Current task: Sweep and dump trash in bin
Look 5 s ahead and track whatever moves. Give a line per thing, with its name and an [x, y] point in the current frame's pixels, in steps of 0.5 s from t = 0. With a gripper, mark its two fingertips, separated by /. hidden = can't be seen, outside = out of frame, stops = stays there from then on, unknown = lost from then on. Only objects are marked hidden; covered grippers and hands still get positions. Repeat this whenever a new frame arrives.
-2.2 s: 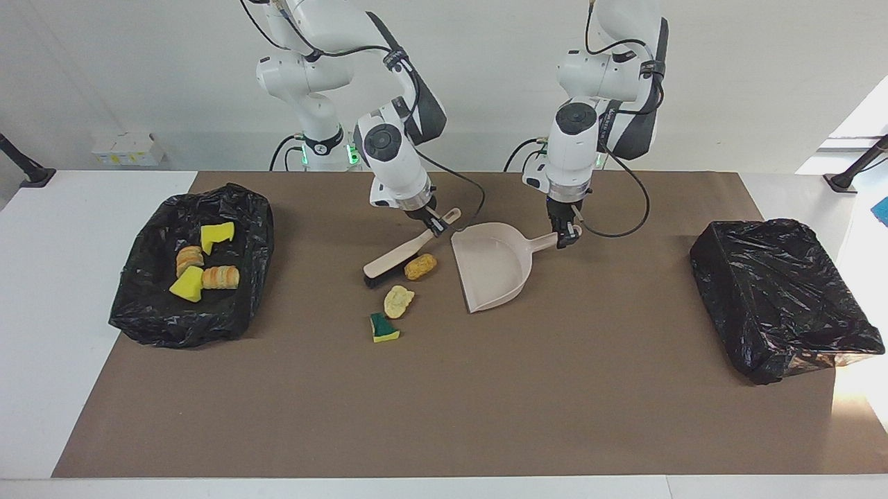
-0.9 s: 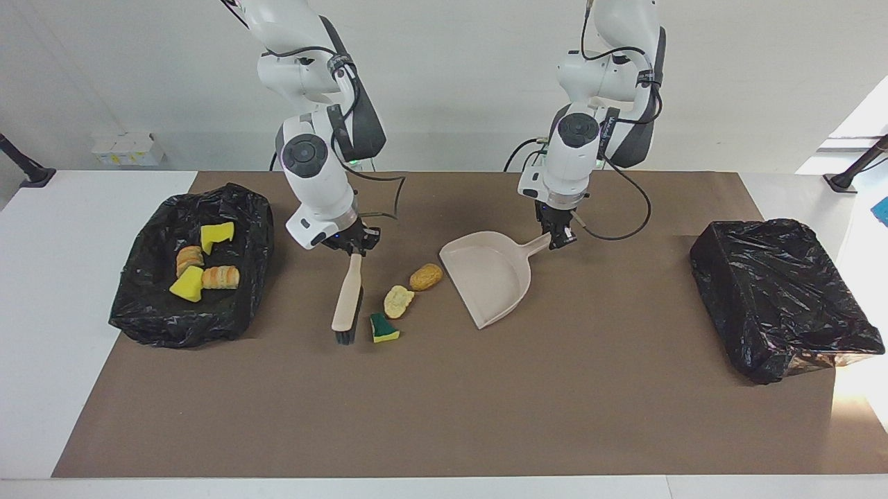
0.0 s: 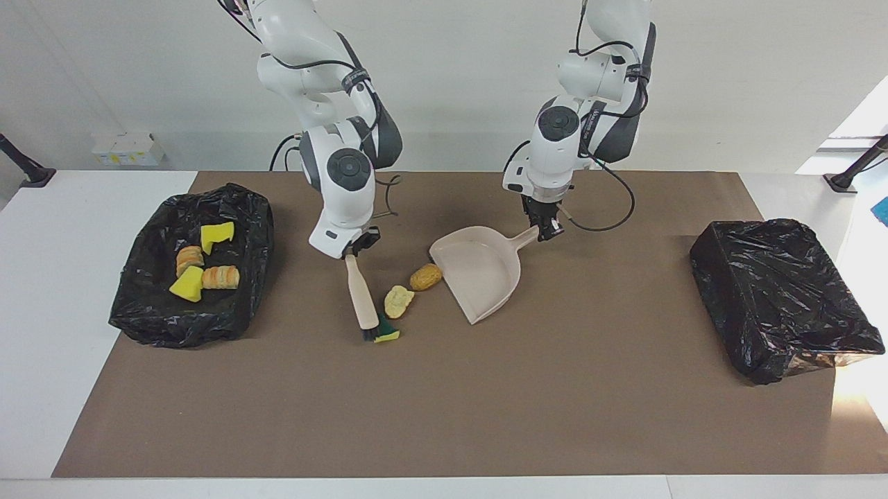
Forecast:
beige hand brush: [362, 295] [402, 279] [431, 260] [453, 240] [449, 229] [421, 236] [396, 254] [397, 249] [422, 227] [456, 201] [469, 193]
beige dustpan: [481, 269] [481, 269] [481, 269] [479, 272] [481, 277] [479, 281] [490, 284] [518, 282] [548, 273] [619, 253] [689, 233]
golden-brown oval bread roll: [426, 276] [423, 266] [430, 254] [435, 253] [437, 258] [438, 258] [445, 258] [475, 252] [511, 241] [590, 222] [662, 204]
pale striped pastry: [398, 301] [415, 286] hidden [444, 272] [446, 277] [443, 280] [452, 281] [479, 275] [510, 265] [587, 248] [660, 229]
yellow and green sponge piece: [386, 328] [415, 321] [446, 302] [458, 288] [475, 268] [476, 266] [485, 269] [513, 267] [544, 258] [619, 242] [691, 224]
robot's left gripper: [533, 231]/[541, 240] [533, 231]/[541, 240] [535, 232]/[542, 241] [534, 239]/[540, 248] [534, 243]/[541, 253] [532, 247]/[539, 257] [544, 253]/[550, 264] [577, 260]/[584, 271] [616, 243]/[624, 255] [670, 232]/[679, 244] [763, 207]/[773, 218]
robot's right gripper: [358, 252]/[368, 250] [393, 239]/[403, 236] [424, 218]/[433, 216] [439, 204]/[448, 202] [436, 190]/[446, 188] [411, 196]/[421, 195] [383, 217]/[393, 215] [384, 211]/[394, 210] [428, 183]/[437, 183] [459, 164]/[468, 164] [461, 162]/[470, 162]

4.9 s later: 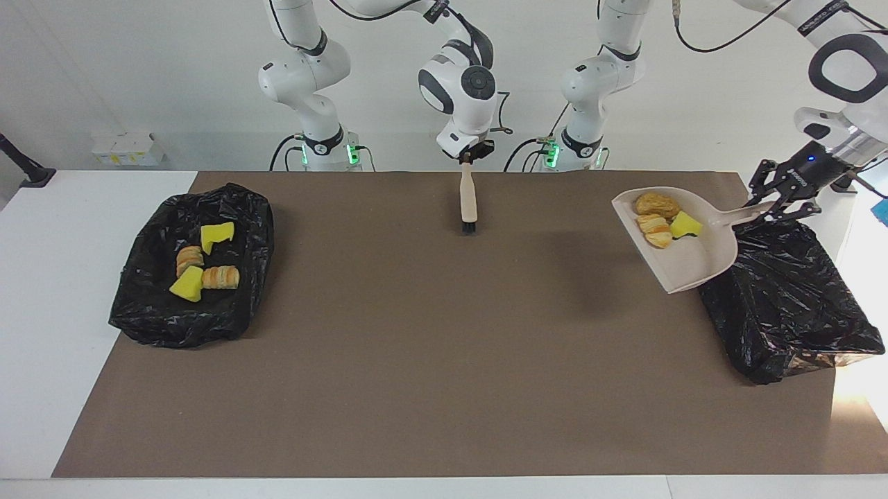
beige dustpan: [683, 234] [718, 231] [805, 251] [833, 249] [847, 243] [814, 249] [746, 275] [694, 299] [615, 338] [511, 346] [482, 335]
golden-brown oval bread roll: [656, 205] [690, 203] [773, 224] [752, 244] [738, 258] [738, 259] hidden hidden [738, 259] stops
pale striped pastry: [653, 230] [688, 228] [765, 250] [755, 270] [753, 283] [759, 284] hidden [759, 284] stops
yellow and green sponge piece: [685, 225] [719, 222] [807, 238] [803, 252] [804, 267] [809, 274] hidden [812, 276] stops
robot's left gripper: [742, 212]/[751, 224] [834, 200]/[846, 212] [886, 205]/outside outside outside outside [805, 206]/[822, 216] [712, 228]/[730, 234] [613, 264]/[629, 268] [519, 273]/[532, 276] [475, 266]/[496, 268]
robot's right gripper: [461, 162]/[470, 162] [464, 160]/[473, 159] [466, 165]/[475, 164] [465, 166]/[477, 166] [464, 163]/[495, 161] [422, 140]/[459, 141] [340, 148]/[383, 150] [318, 155]/[364, 160] [303, 158]/[350, 162] [276, 164]/[325, 167] [258, 164]/[309, 169]

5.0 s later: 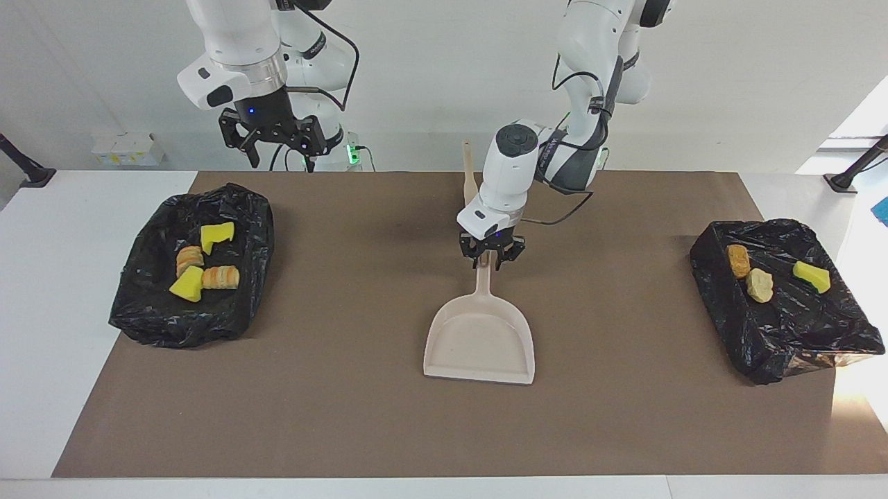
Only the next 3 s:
robot's left gripper: [475, 266]/[498, 267] [524, 276]/[565, 273] [610, 281]/[653, 275] [668, 241]/[714, 238] [685, 202]/[733, 202] [683, 202]/[731, 202] [678, 196]/[726, 196]
robot's right gripper: [258, 165]/[308, 169] [251, 167]/[302, 172] [252, 166]/[303, 171] [249, 167]/[299, 172] [232, 167]/[282, 174] [221, 167]/[270, 175] [221, 167]/[270, 175]

